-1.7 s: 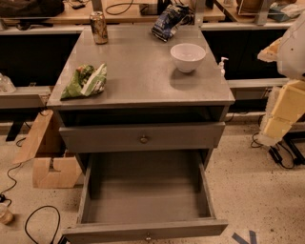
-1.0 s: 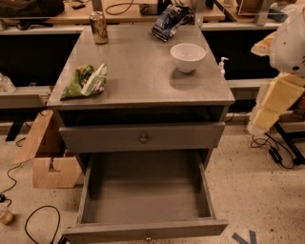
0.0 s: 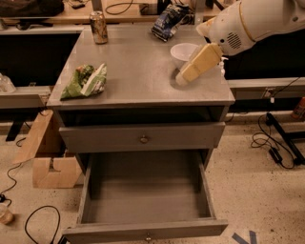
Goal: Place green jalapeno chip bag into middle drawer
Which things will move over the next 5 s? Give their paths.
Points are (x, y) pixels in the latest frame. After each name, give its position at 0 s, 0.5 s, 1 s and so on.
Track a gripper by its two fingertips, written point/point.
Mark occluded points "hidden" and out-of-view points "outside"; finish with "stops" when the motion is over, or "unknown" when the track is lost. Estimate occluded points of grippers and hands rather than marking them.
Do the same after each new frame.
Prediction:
green jalapeno chip bag: (86, 82) (86, 82) (86, 82) (86, 82) (86, 82) (82, 81) (77, 78) (76, 74) (88, 72) (104, 74) (119, 83)
yellow-fingered robot gripper: (197, 29)/(180, 82) (177, 30)/(162, 80) (156, 31)/(144, 79) (125, 37)/(115, 81) (106, 45)/(98, 88) (91, 58)/(86, 92) (84, 68)/(83, 88) (83, 69)/(84, 79) (95, 63)/(96, 73) (111, 64)/(112, 73) (127, 70)/(128, 81)

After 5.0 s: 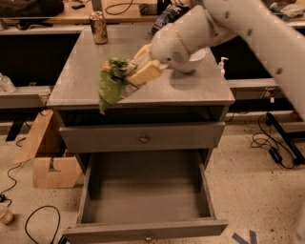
green jalapeno chip bag: (119, 83) (125, 95) (126, 109) (132, 140) (135, 162) (134, 177) (129, 183) (126, 186) (124, 186) (127, 190) (131, 193)
yellow-fingered robot gripper: (127, 70)/(128, 81) (137, 81)/(137, 93) (139, 94)/(138, 105) (146, 130)/(143, 140) (148, 156)/(145, 164) (145, 173)/(142, 180) (139, 179)/(136, 186) (135, 183)/(132, 189) (132, 183)/(129, 189) (136, 180)/(127, 195) (140, 176)/(125, 201)

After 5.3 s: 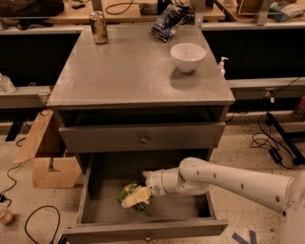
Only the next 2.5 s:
yellow-fingered robot gripper: (143, 173)/(123, 205) (145, 173)/(127, 207) (149, 171)/(139, 212) (162, 147)/(148, 193) (175, 122)/(157, 174) (183, 106)/(163, 161)

